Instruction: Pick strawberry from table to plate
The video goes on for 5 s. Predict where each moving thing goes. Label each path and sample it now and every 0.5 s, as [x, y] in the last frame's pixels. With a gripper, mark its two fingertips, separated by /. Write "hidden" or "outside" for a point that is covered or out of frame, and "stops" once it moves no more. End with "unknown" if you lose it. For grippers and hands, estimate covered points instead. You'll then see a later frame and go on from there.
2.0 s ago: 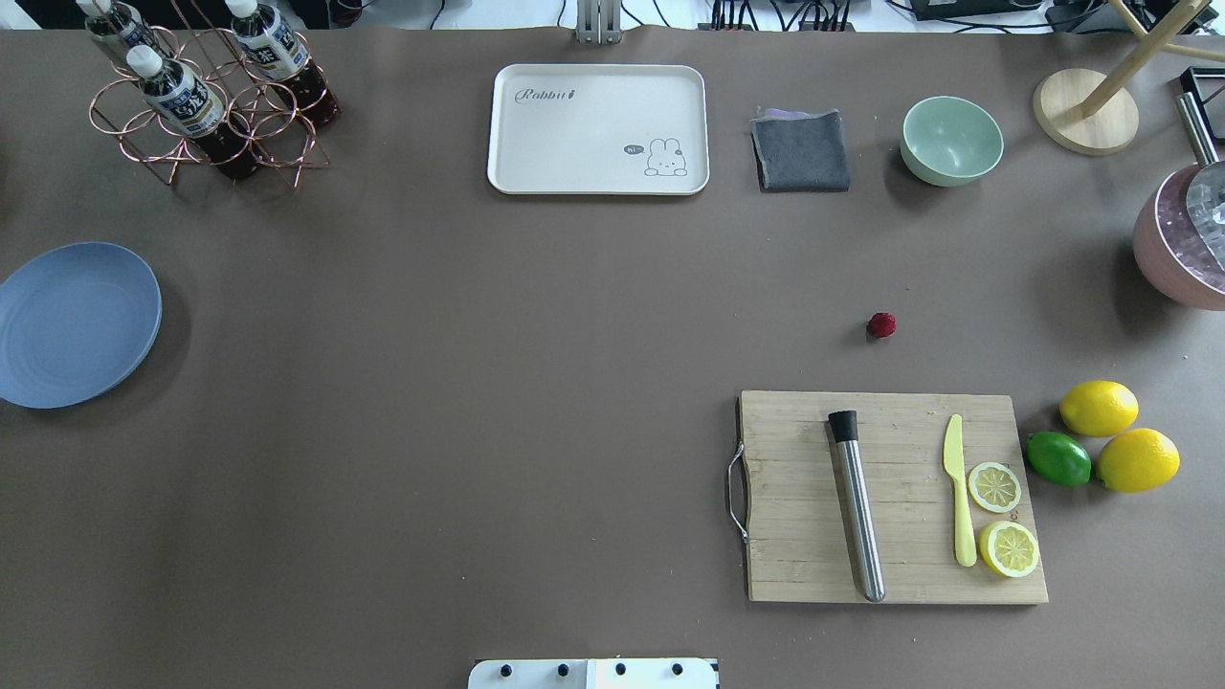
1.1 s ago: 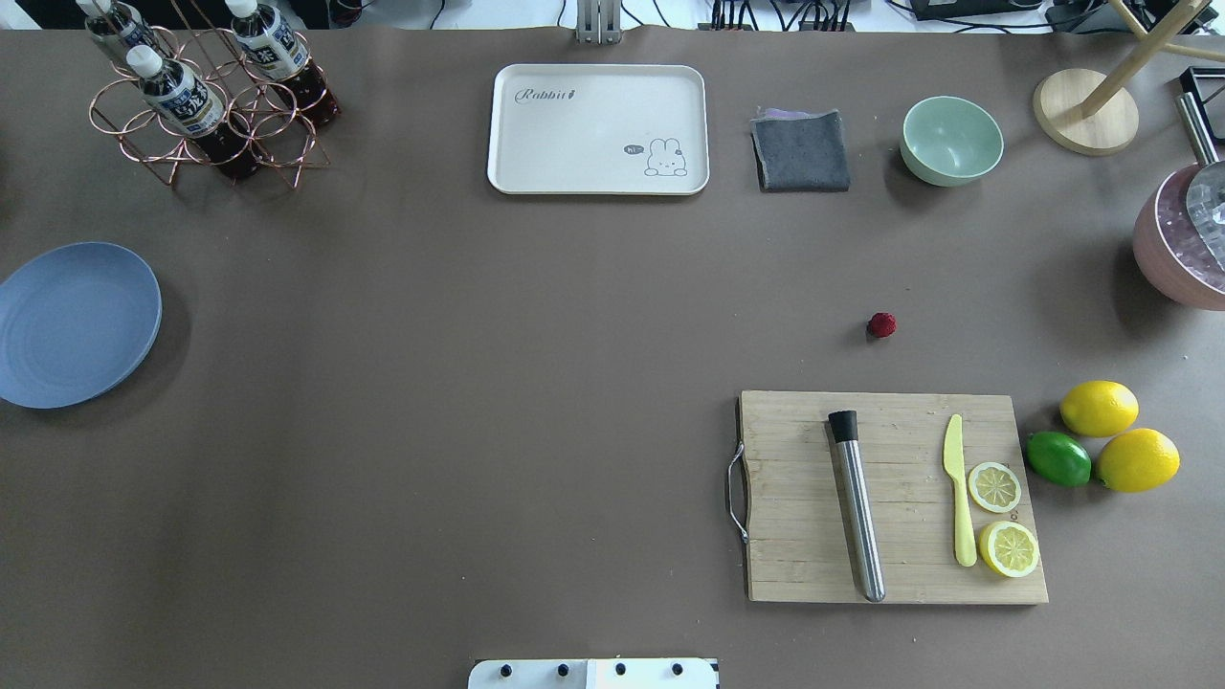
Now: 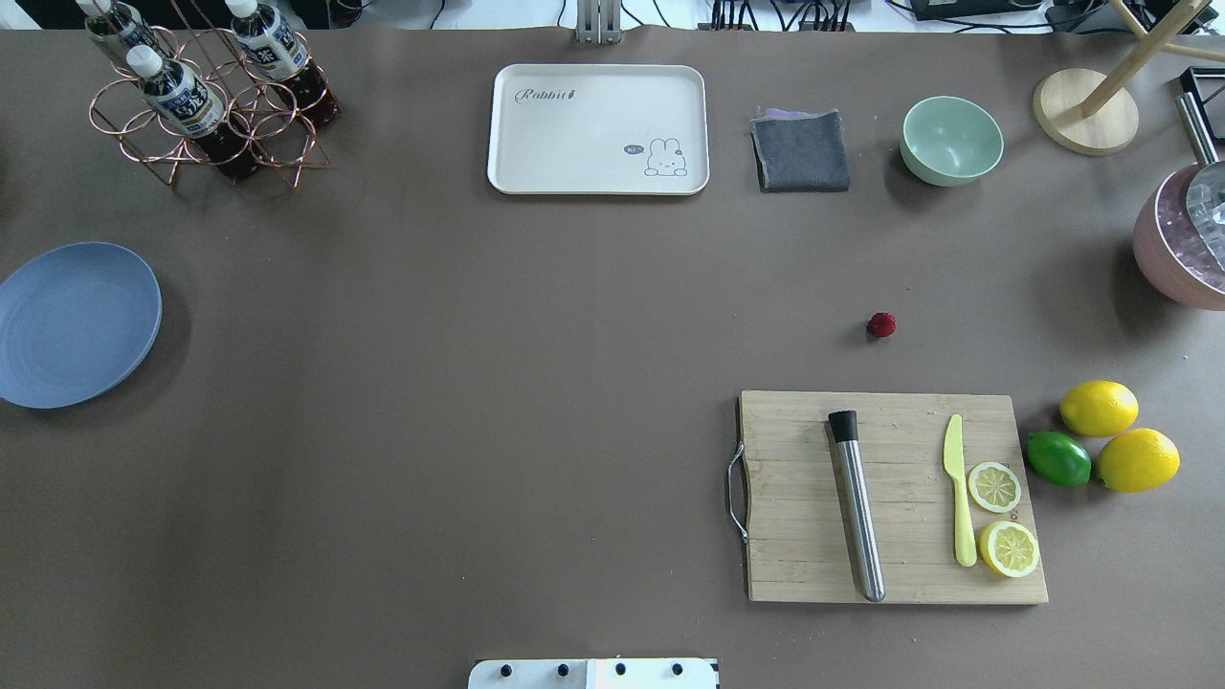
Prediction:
blue plate: [69, 325] [69, 325] [69, 325] [69, 325] [69, 325] [69, 325] [69, 325] [73, 325] [108, 321] [247, 298] [386, 274]
robot's left gripper: outside outside outside outside outside outside outside/[2, 321] outside/[0, 325] [7, 309]/[10, 309] [87, 277]/[90, 277] [281, 283]/[284, 282]
robot's right gripper: outside outside outside [1176, 213]/outside [1103, 236]/[1167, 220] [1095, 241]/[1159, 224] [1098, 241]/[1163, 224] [1101, 241]/[1166, 223] [1101, 240]/[1166, 223] [1095, 237]/[1160, 219] [1059, 225]/[1125, 212]

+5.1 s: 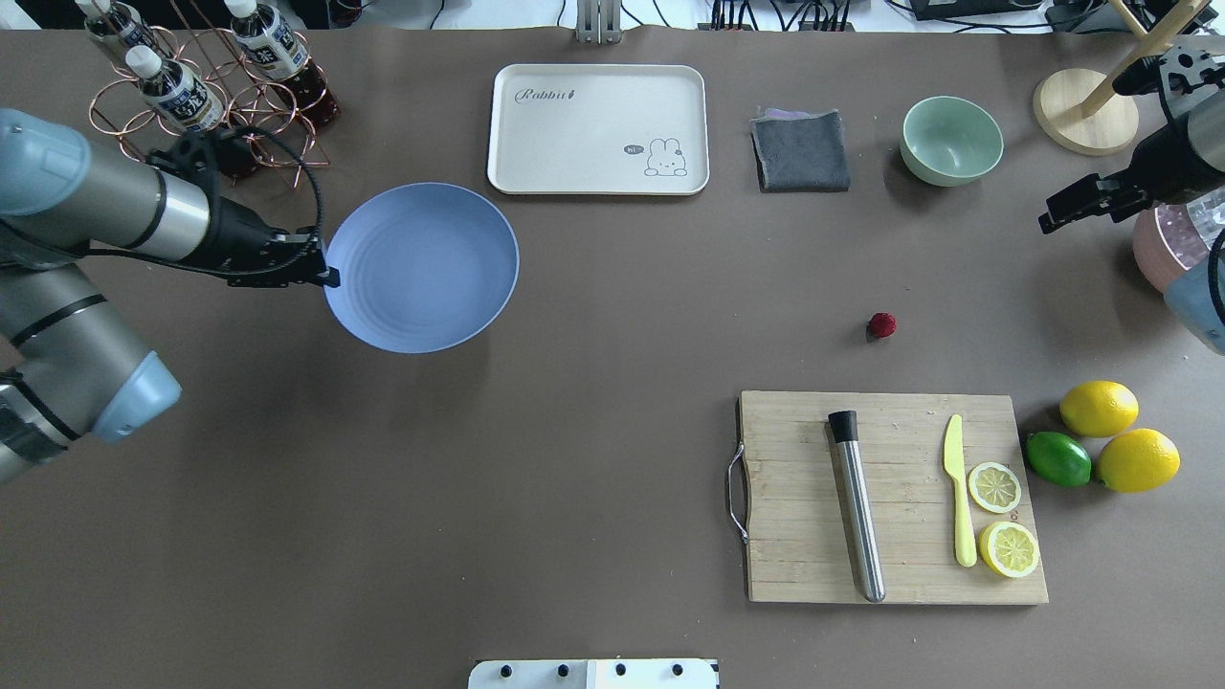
blue plate: [421, 268] [553, 311] [588, 325] stops
red strawberry: [881, 325] [881, 325] [881, 325] [881, 325] [881, 325] [881, 325] [881, 325] [881, 325] [881, 329] [846, 313] [742, 303]
robot's left gripper: [330, 284]/[333, 283] [473, 328]/[476, 328] [507, 337]/[510, 336] [465, 322]/[510, 310] [362, 287]/[426, 273] [337, 273]/[401, 260] [334, 268]/[398, 254] [335, 267]/[399, 253] [335, 267]/[399, 253] [330, 268]/[394, 255] [181, 247]/[246, 238]
robot's right gripper: [1046, 225]/[1112, 214] [1023, 229]/[1088, 220] [995, 226]/[1060, 218] [980, 226]/[1046, 219] [915, 248]/[981, 246] [884, 285]/[951, 283] [867, 312]/[932, 311] [860, 323]/[919, 321] [868, 332]/[893, 331] [832, 319]/[855, 318] [729, 309]/[754, 310]

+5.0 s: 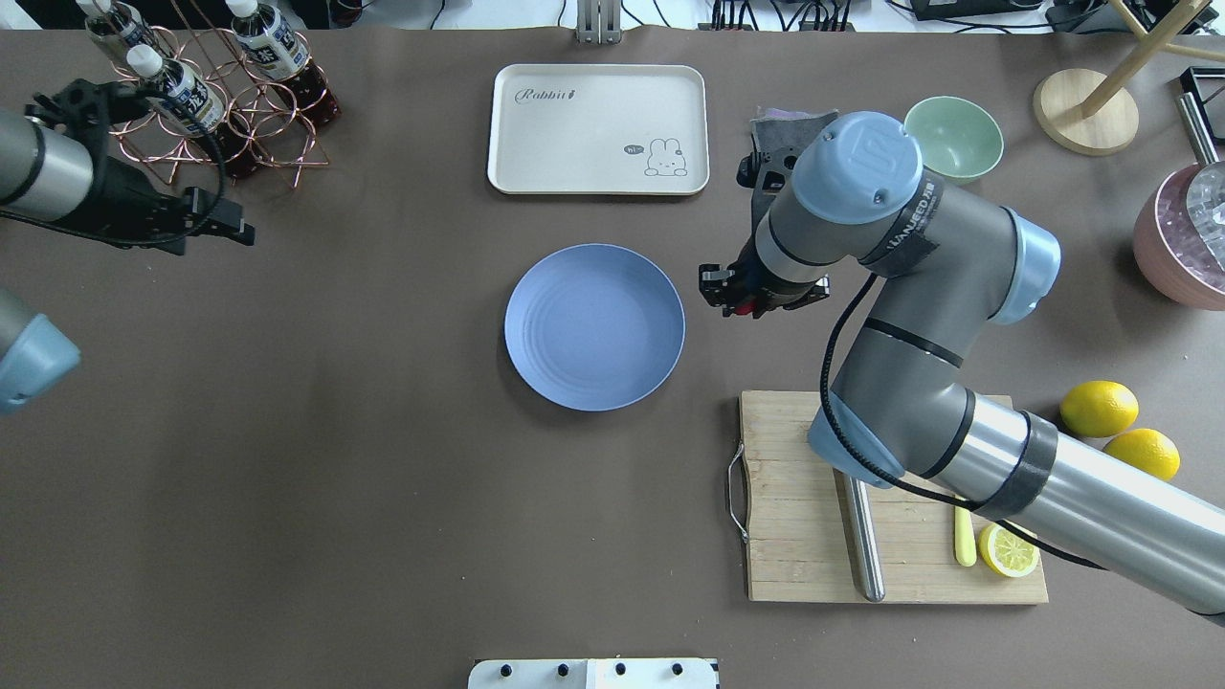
red strawberry: [743, 302] [680, 327] [641, 343] hidden hidden [599, 323] stops
robot's left gripper: [183, 247]/[249, 239] outside/[11, 201] outside outside outside outside outside outside outside stops
robot's right gripper: [730, 309]/[755, 310] [657, 342]/[682, 343] [606, 351]/[631, 353] [582, 333]/[606, 335] [588, 308]/[611, 310] [584, 320]/[607, 321] [586, 327]/[609, 328] [568, 316]/[627, 317] [614, 232]/[686, 233] [836, 154]/[914, 142] [1114, 143]/[1196, 114]

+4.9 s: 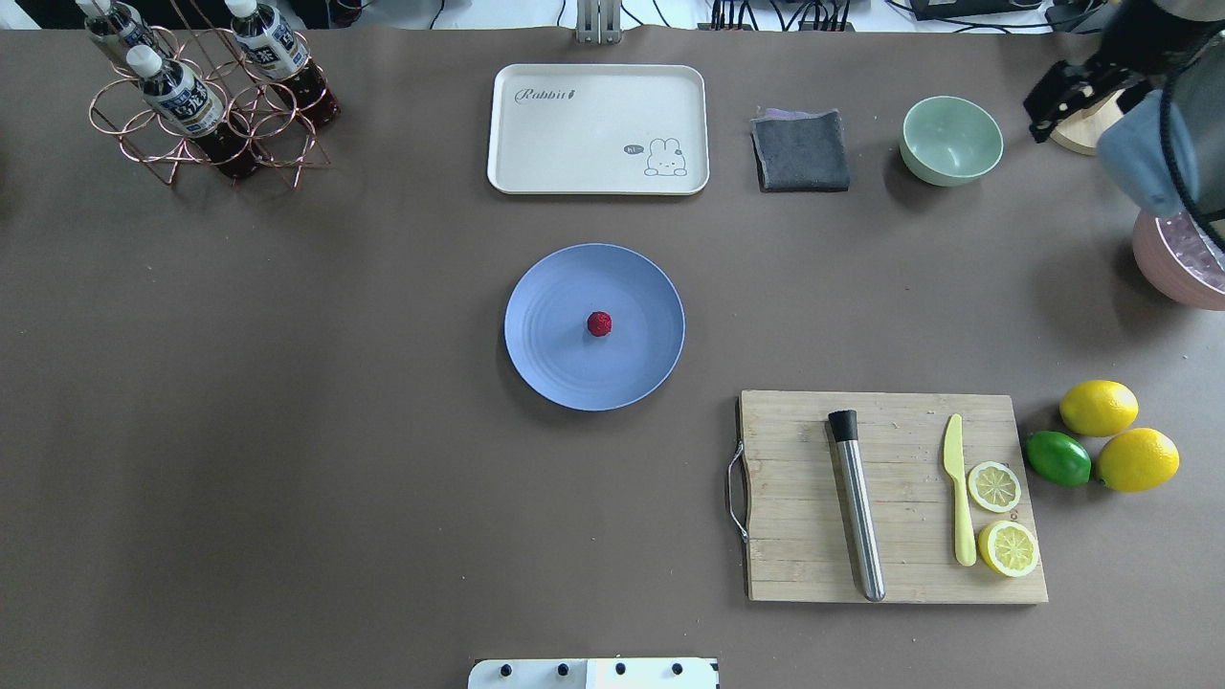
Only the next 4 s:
robot's right gripper: [1038, 136]/[1120, 111] outside outside outside stops

